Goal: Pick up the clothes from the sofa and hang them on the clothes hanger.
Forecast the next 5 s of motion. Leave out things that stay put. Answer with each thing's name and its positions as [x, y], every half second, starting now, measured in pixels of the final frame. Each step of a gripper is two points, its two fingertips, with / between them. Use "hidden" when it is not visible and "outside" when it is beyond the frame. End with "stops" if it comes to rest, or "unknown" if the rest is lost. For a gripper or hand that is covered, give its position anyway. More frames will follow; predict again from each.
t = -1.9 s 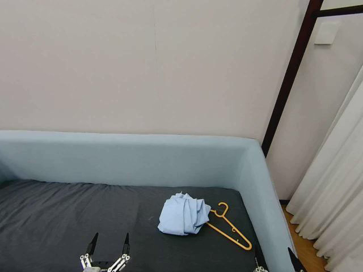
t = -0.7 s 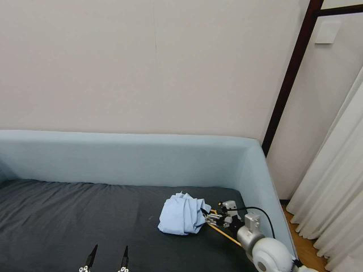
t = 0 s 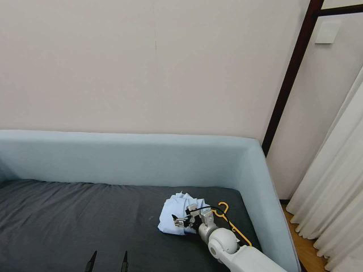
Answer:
light blue shirt: [183, 215] [183, 215] [179, 206] [176, 197] [165, 191] [142, 178] [154, 200] [171, 224] [175, 230] stops
robot's left gripper: [96, 253]/[124, 253] [96, 254]/[124, 254] [95, 255]/[123, 254] [94, 255]/[122, 253] [91, 253]/[120, 250] [87, 255]/[116, 251] [89, 259]/[118, 256] [98, 262]/[126, 261] [96, 260]/[123, 258] [95, 259]/[122, 257] [92, 264]/[120, 262]
robot's right gripper: [189, 208]/[174, 214] [184, 211]/[177, 214] [179, 212]/[178, 212] [176, 192]/[176, 192] [162, 140]/[161, 140] [133, 109]/[133, 109] [184, 152]/[184, 152] [225, 227]/[225, 227] [234, 216]/[226, 220] [222, 206]/[205, 212] [186, 199]/[170, 202]

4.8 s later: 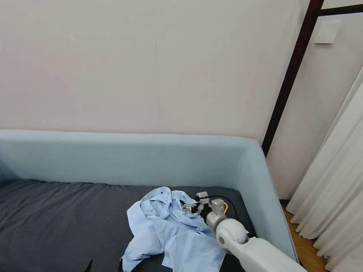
light blue shirt: [176, 231] [176, 231] [176, 231] [175, 231] [174, 231] [174, 229] [173, 223] [169, 220] stops
robot's left gripper: [92, 262]/[120, 260] [91, 267]/[119, 264] [90, 269]/[118, 267] [91, 270]/[119, 267] [91, 270]/[119, 267] [88, 256]/[116, 253] [89, 215]/[112, 214] [90, 200]/[111, 201] [114, 199]/[131, 204] [119, 200]/[135, 205] [131, 201]/[138, 204]
robot's right gripper: [197, 196]/[181, 200] [174, 205]/[159, 209] [177, 204]/[162, 207] [180, 206]/[174, 207] [177, 205]/[177, 205] [157, 187]/[157, 187] [167, 163]/[166, 163] [153, 154]/[153, 154] [154, 150]/[154, 150] [153, 150]/[153, 150] [160, 150]/[160, 150]

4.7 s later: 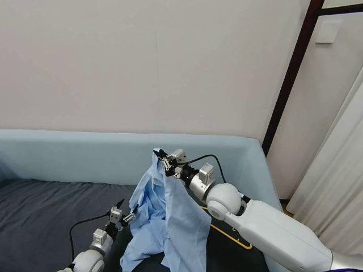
light blue shirt: [167, 219] [167, 219] [167, 219] [163, 208] [159, 173] [152, 154] [147, 159] [147, 185] [149, 211] [152, 222] [154, 226]
robot's left gripper: [123, 200]/[135, 205] [134, 203]/[137, 204] [129, 198]/[129, 198] [116, 161]/[117, 161] [121, 103]/[122, 103] [100, 93]/[100, 93] [90, 96]/[90, 96] [90, 102]/[90, 102] [100, 147]/[101, 147] [120, 172]/[120, 173] [121, 179]/[121, 179]
robot's right gripper: [155, 151]/[155, 151] [161, 151]/[161, 151] [166, 154]/[166, 154] [183, 138]/[183, 139] [200, 109]/[200, 109] [189, 117]/[189, 117] [190, 115]/[190, 116] [191, 125]/[191, 125] [183, 167]/[183, 168] [188, 179]/[188, 179] [194, 188]/[192, 190]

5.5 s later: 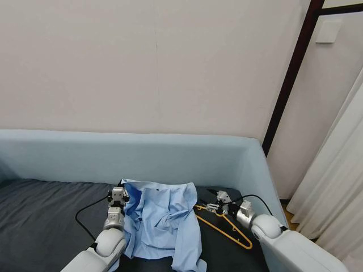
orange clothes hanger: [218, 223] [218, 223] [218, 223] [218, 222] [220, 214] [212, 211] [201, 210] [188, 204] [174, 193] [162, 186] [160, 185]
robot's left gripper: [122, 181]/[122, 181] [126, 185]/[126, 185] [128, 184]/[128, 184] [129, 184]/[129, 184] [128, 184]/[128, 184] [126, 185]/[126, 185] [126, 180]/[127, 180] [123, 181]/[123, 181] [122, 181]/[123, 181] [138, 176]/[139, 176] [156, 177]/[156, 177]
robot's right gripper: [213, 191]/[204, 200] [232, 208]/[218, 216] [235, 216]/[225, 221] [232, 221]/[229, 222] [233, 215]/[232, 216] [229, 191]/[228, 191] [224, 206]/[224, 207] [197, 205]/[197, 206] [187, 193]/[186, 194] [179, 185]/[178, 186] [178, 184]/[178, 185]

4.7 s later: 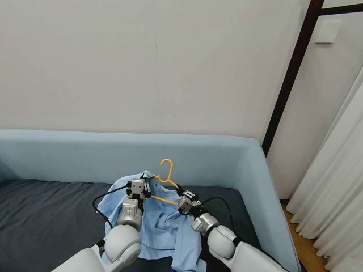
light blue shirt: [151, 223] [150, 222] [149, 221] [149, 218] [150, 216] [154, 217] [154, 218] stops
orange clothes hanger: [160, 187] [160, 185] [161, 182] [164, 178] [169, 175] [178, 173] [182, 173] [180, 172] [178, 172] [174, 173] [173, 173]
robot's left gripper: [145, 174]/[145, 174] [156, 182]/[157, 182] [152, 199]/[152, 199] [145, 207]/[148, 208] [118, 199]/[135, 203] [121, 158]/[139, 171] [154, 152]/[161, 170] [157, 162]/[157, 180] [159, 172]/[159, 181] [159, 176]/[159, 177] [158, 176]/[158, 177]
robot's right gripper: [178, 187]/[177, 187] [180, 183]/[179, 184] [176, 179]/[176, 180] [178, 176]/[178, 177] [185, 173]/[184, 174] [195, 172]/[194, 173] [197, 170]/[197, 170] [195, 168]/[195, 169] [192, 166]/[191, 167] [190, 168]/[189, 169] [189, 170]/[188, 170]

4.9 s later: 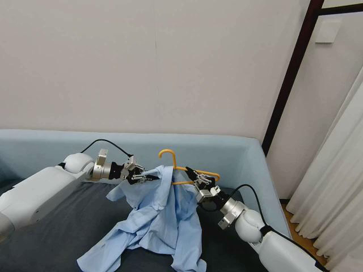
light blue shirt: [151, 219] [151, 219] [151, 219] [151, 219] [150, 220] [149, 220] [150, 220] [154, 221] [154, 212] [161, 203] [170, 192]
orange clothes hanger: [173, 173] [172, 173] [171, 172] [169, 171] [166, 172] [164, 173] [160, 176] [156, 184] [150, 176] [158, 165] [170, 153]
robot's left gripper: [158, 176]/[158, 177] [156, 174]/[156, 174] [155, 175]/[155, 175] [154, 176]/[154, 176] [154, 175]/[154, 176] [153, 176]/[153, 177] [146, 181]/[146, 182] [141, 186]/[141, 187] [133, 180]/[133, 180] [144, 172]/[144, 172] [157, 163]/[157, 164]
robot's right gripper: [188, 169]/[188, 170] [201, 173]/[193, 182] [212, 209]/[195, 216] [195, 213]/[181, 217] [190, 210]/[184, 212] [189, 209]/[189, 209] [201, 191]/[201, 191] [211, 179]/[211, 179] [213, 165]/[213, 165] [194, 160]/[194, 161] [182, 166]/[181, 167]

